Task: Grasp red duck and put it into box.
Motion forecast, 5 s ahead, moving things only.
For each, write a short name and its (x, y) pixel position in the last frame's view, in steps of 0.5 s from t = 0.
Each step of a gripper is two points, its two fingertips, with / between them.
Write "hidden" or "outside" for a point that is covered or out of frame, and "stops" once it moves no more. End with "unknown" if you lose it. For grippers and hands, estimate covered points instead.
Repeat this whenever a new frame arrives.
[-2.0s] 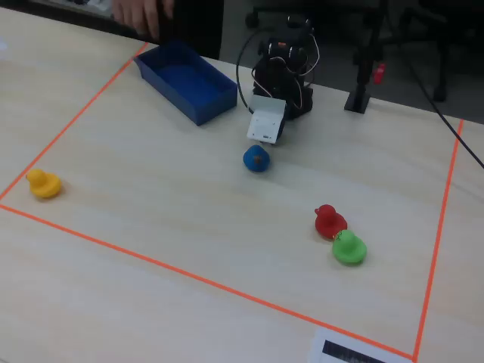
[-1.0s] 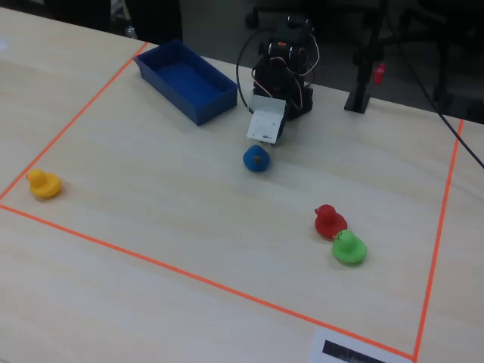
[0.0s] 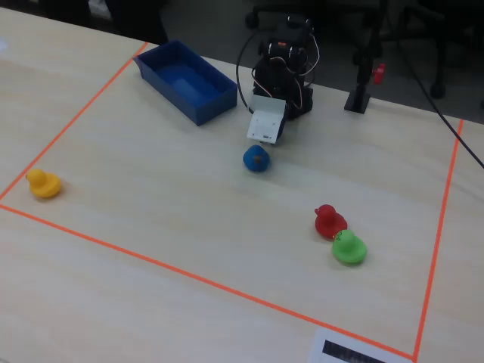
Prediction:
gripper: (264, 145)/(268, 146) (264, 145)/(268, 146) (264, 145)/(268, 146) (267, 146)/(271, 146) (265, 146)/(266, 146) (278, 155)/(284, 155) (299, 173)/(319, 171) (300, 196)/(333, 194) (302, 216)/(336, 214) (309, 222)/(341, 219) (308, 223)/(330, 221)

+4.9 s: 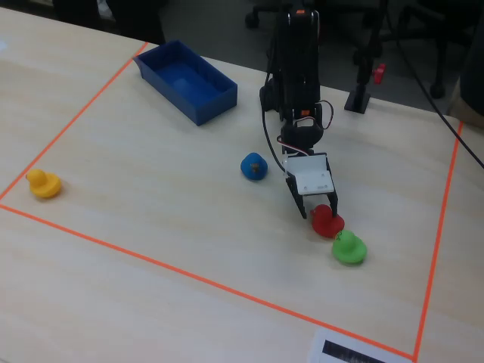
red duck: (327, 222) (325, 222) (307, 219) (227, 161) (168, 94) (166, 43) (188, 45) (190, 69) (194, 84) stops
gripper: (308, 223)/(330, 221) (309, 223)/(326, 221) (299, 219)/(305, 219) (241, 181)/(247, 182) (140, 77)/(142, 80) (167, 29)/(167, 33) (189, 41)/(188, 44) (179, 49)/(178, 56) (169, 45)/(168, 50) (189, 101)/(189, 101) (260, 143)/(260, 143)

